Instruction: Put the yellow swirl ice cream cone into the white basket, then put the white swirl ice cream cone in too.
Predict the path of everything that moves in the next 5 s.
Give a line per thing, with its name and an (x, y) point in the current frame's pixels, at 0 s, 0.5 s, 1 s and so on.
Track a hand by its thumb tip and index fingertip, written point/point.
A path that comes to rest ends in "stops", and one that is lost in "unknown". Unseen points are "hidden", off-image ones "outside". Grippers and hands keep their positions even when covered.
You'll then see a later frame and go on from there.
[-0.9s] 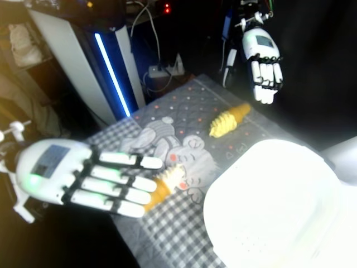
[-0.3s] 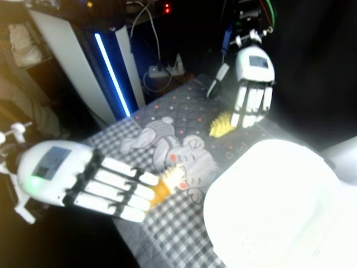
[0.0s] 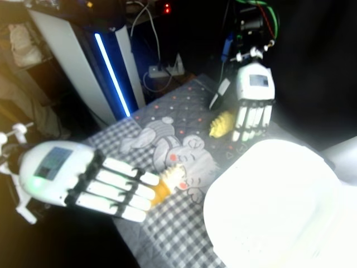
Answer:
yellow swirl ice cream cone: (229, 120) (229, 118) (268, 104) (267, 131) (266, 158) (265, 174) stops
left robot hand: (102, 164)/(158, 180) (102, 164)/(158, 181) (104, 165)/(160, 184) (104, 157)/(162, 170) (104, 149)/(164, 157) (111, 150)/(164, 157) (130, 164)/(161, 178) (149, 161)/(189, 172) (150, 162)/(191, 173) (158, 166)/(188, 179) (157, 174)/(180, 184)
right robot hand: (210, 108)/(235, 140) (217, 110)/(235, 132) (244, 106)/(281, 123) (238, 110)/(285, 132) (231, 114)/(290, 141) (222, 110)/(283, 136) (211, 93)/(259, 111) (213, 85)/(263, 98) stops

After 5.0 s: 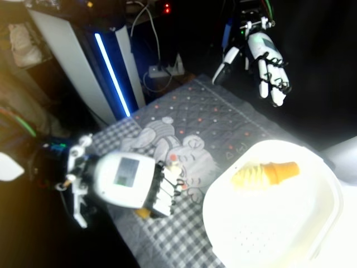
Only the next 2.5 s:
white swirl ice cream cone: (159, 189) (207, 200) (245, 210) (242, 219) stops
left robot hand: (157, 174)/(180, 184) (206, 184)/(231, 189) (245, 188)/(279, 190) (220, 160)/(291, 158) (119, 103)/(190, 86) (116, 126)/(122, 138)
right robot hand: (213, 83)/(264, 97) (215, 85)/(267, 100) (215, 87)/(267, 103) (211, 81)/(261, 93) (212, 57)/(269, 48) (213, 54)/(279, 61)

